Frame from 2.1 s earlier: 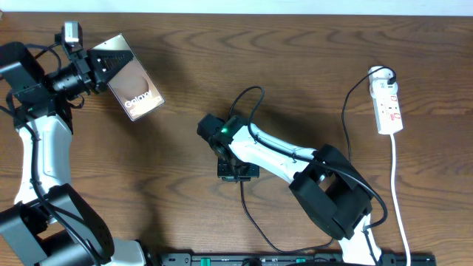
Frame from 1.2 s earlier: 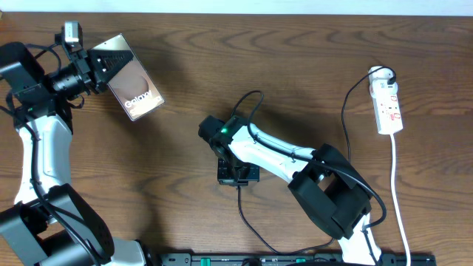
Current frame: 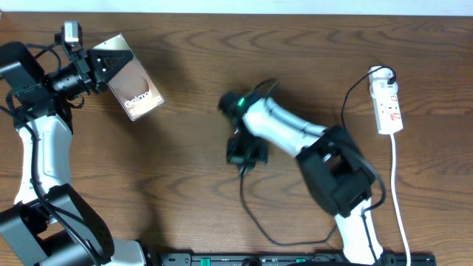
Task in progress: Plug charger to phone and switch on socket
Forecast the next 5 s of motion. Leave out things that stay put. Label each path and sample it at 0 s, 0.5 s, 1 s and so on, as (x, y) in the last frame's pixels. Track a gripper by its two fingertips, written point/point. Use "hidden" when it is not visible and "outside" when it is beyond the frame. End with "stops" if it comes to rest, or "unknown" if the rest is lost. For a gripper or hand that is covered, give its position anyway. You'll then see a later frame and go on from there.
Galaxy smartphone: (127, 77) (128, 77) (129, 77) (147, 78) (159, 77) (161, 77) (159, 74) (154, 70) (149, 64) (143, 59) (144, 61)
black charger cable: (341, 194) (328, 176) (314, 159) (308, 159) (304, 162) (303, 163) (304, 162) (304, 161) (305, 160) stops
robot's left gripper: (132, 55)/(131, 55) (132, 55)/(131, 55) (132, 55)/(132, 55) (157, 57)/(157, 56) (170, 57)/(170, 57) (170, 56)/(170, 56) (167, 54)/(167, 53) (161, 44)/(161, 44) (154, 43)/(154, 42) (149, 36)/(149, 35) (151, 38)/(151, 38)
robot's right gripper: (243, 170)/(243, 170) (251, 88)/(251, 88) (214, 99)/(214, 99) (194, 126)/(194, 126) (189, 133)/(189, 133) (182, 136)/(182, 136) (179, 131)/(179, 131) (175, 124)/(175, 124) (178, 117)/(178, 117) stops

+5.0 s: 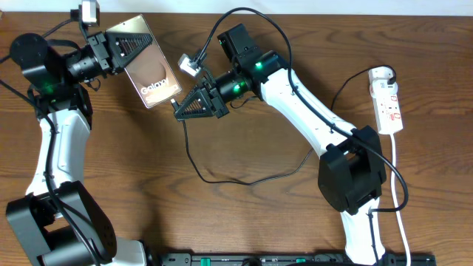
Galaxy smartphone: (144, 61) (150, 59) (151, 58) (152, 59) (152, 59) (150, 60) (148, 58) (146, 57) (144, 56) (140, 60) (132, 67)
robot's left gripper: (151, 38)/(151, 38) (157, 36)/(157, 35) (161, 36)/(161, 35) (161, 36)/(161, 36) (161, 37)/(161, 37) (158, 38)/(158, 38) (157, 37)/(157, 37) (155, 35)/(155, 35) (154, 35)/(154, 35) (153, 34)/(153, 34) (159, 43)/(159, 43)
robot's right gripper: (177, 115)/(177, 115) (176, 115)/(176, 115) (176, 115)/(176, 115) (176, 115)/(176, 115) (176, 115)/(176, 115) (176, 115)/(176, 115) (175, 112)/(175, 112) (173, 109)/(173, 109) (171, 106)/(171, 106) (171, 105)/(171, 104) (172, 110)/(171, 97)

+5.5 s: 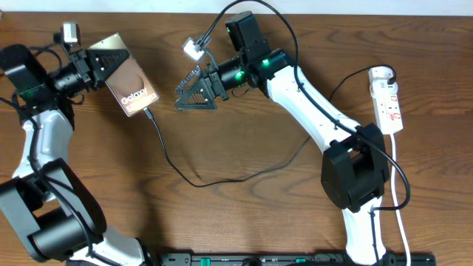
Galaxy smartphone: (124, 75) (142, 106) (148, 129) (144, 135) (145, 134) (150, 130) stops
black charger cable: (295, 156) (304, 174) (312, 181) stops
robot's left gripper: (128, 55)/(128, 54) (142, 88)/(142, 88) (137, 126)/(137, 125) (131, 131)/(132, 130) (128, 134)/(132, 126) (127, 136)/(132, 123) (109, 123)/(122, 100) (131, 95)/(167, 91) (119, 100)/(158, 95) (130, 98)/(167, 95) (135, 97)/(173, 95)
robot's right gripper: (178, 104)/(178, 92) (178, 103)/(179, 91) (178, 103)/(181, 92) (178, 104)/(181, 92) (176, 105)/(180, 93) (176, 105)/(180, 93) (178, 108)/(184, 98) (201, 96)/(220, 91) (313, 42)/(356, 44) (433, 55)/(472, 74) (403, 87)/(422, 93)

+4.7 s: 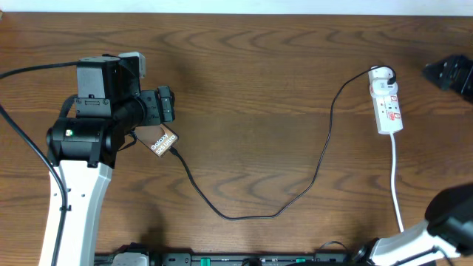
robot's right gripper: (422, 73)/(449, 86) (403, 89)/(424, 94) (396, 86)/(418, 91) (382, 93)/(404, 101) (376, 96)/(399, 102) (376, 93)/(399, 97) (376, 93)/(399, 97) (374, 91)/(397, 95) (371, 91)/(395, 95) (371, 92)/(395, 97) (371, 94)/(395, 100)

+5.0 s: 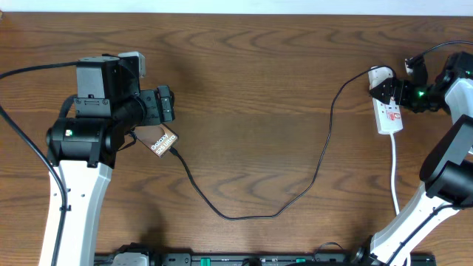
robot's left gripper: (135, 97)/(173, 95) (135, 97)/(173, 95) (135, 97)/(173, 95) (135, 97)/(173, 95) (135, 97)/(173, 95) (135, 97)/(173, 95) (135, 97)/(173, 95) (135, 97)/(173, 95) (135, 97)/(173, 95) (134, 96)/(172, 95) (112, 104)/(158, 106)
robot's right gripper: (371, 94)/(395, 100) (370, 93)/(394, 99) (368, 91)/(392, 95) (368, 88)/(393, 96) (372, 88)/(400, 100) (413, 66)/(449, 85) (427, 77)/(470, 100) (425, 81)/(467, 104) stops

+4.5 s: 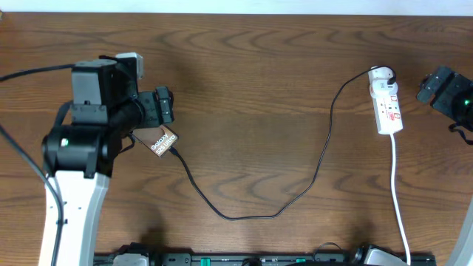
robot's left gripper: (134, 96)/(172, 95) (112, 104)/(158, 106) (89, 133)/(143, 139) (75, 165)/(133, 174) (92, 226)/(143, 234) (91, 243)/(140, 245) (86, 201)/(136, 202) (97, 147)/(144, 150) (114, 140)/(156, 143) (129, 148)/(166, 149) (130, 152)/(166, 152)

